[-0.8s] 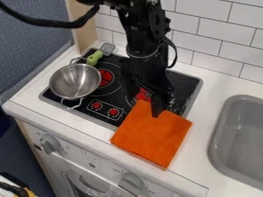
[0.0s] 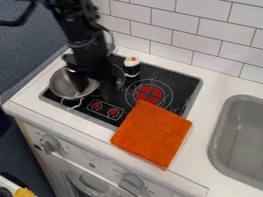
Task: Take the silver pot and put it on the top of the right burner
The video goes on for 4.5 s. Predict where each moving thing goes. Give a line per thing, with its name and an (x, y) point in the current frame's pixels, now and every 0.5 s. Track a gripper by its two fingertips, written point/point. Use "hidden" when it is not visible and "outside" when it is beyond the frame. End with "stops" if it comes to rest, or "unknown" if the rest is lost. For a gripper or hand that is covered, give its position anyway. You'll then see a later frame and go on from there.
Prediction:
silver pot: (75, 82) (77, 82) (85, 81) (83, 80) (88, 85) (115, 81) (155, 72) (171, 74) (169, 77) (166, 79)
toy sushi roll: (132, 67) (132, 67) (132, 67) (132, 67) (132, 67) (135, 65) (150, 61) (162, 57) (162, 56) (162, 55)
black robot gripper: (81, 91)/(109, 101) (93, 87)/(119, 94) (101, 88)/(124, 91) (101, 88)/(113, 90) (102, 84)/(107, 85) (125, 71)/(129, 72) (164, 63)/(168, 64) (178, 69)/(187, 72) (173, 77)/(190, 86) (170, 83)/(193, 97)

